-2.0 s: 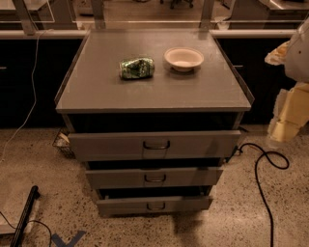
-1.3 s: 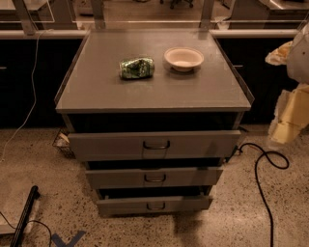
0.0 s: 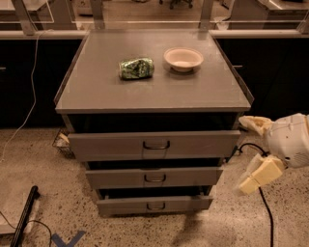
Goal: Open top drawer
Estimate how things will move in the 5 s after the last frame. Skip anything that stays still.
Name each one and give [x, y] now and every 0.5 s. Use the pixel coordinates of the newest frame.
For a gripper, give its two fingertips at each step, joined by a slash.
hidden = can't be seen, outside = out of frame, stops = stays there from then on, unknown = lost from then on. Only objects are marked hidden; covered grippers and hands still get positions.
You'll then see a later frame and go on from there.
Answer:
robot gripper with yellow fingers: [240, 120]/[238, 192] [232, 118]/[227, 188] [225, 116]/[217, 184] [215, 119]/[204, 180] [208, 120]/[196, 179] [206, 119]/[193, 176] [204, 119]/[191, 173] [205, 118]/[190, 170] [203, 117]/[187, 168] [201, 116]/[184, 165] [199, 115]/[181, 162]

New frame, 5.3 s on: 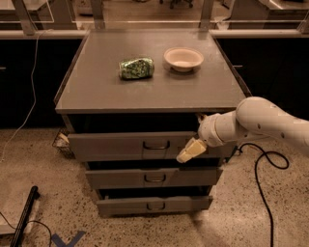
grey top drawer: [154, 141] [154, 141] [154, 141] [154, 142] [154, 144] [154, 148] [154, 149] [154, 149] [154, 148] [154, 149] [154, 151]
robot gripper with yellow fingers: [197, 115]/[179, 160] [197, 118]/[180, 159] [196, 122]/[180, 158] [193, 126]/[181, 154] [189, 131]/[183, 145] [187, 137]/[183, 148] [186, 138]/[183, 149] [186, 138]/[183, 149] [190, 132]/[182, 155] [192, 129]/[181, 160] [189, 138]/[183, 156]

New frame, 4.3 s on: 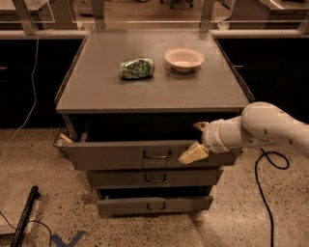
grey top drawer: [154, 148] [154, 151] [154, 153] [155, 156] [155, 158] [155, 157] [155, 157] [155, 158] [154, 164] [155, 166] [155, 168]
robot gripper with yellow fingers: [194, 125]/[180, 161] [190, 135]/[182, 158] [187, 144]/[184, 154] [189, 148]/[186, 158] [190, 150]/[187, 160] [190, 148]/[186, 160] [193, 146]/[187, 160] [192, 150]/[188, 161] [194, 157]/[191, 168] [195, 160]/[192, 172] [196, 164]/[193, 175]

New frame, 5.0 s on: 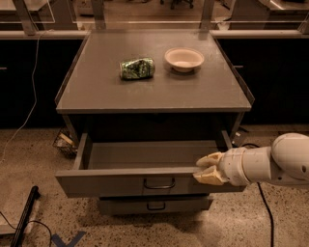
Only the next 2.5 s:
grey top drawer: [155, 168] [155, 168] [155, 167] [155, 172] [155, 174] [155, 176]
robot gripper with yellow fingers: [196, 164]/[193, 175] [196, 163]/[193, 175] [196, 163]/[193, 174] [198, 169]/[195, 181] [199, 172]/[196, 184] [200, 174]/[196, 187]

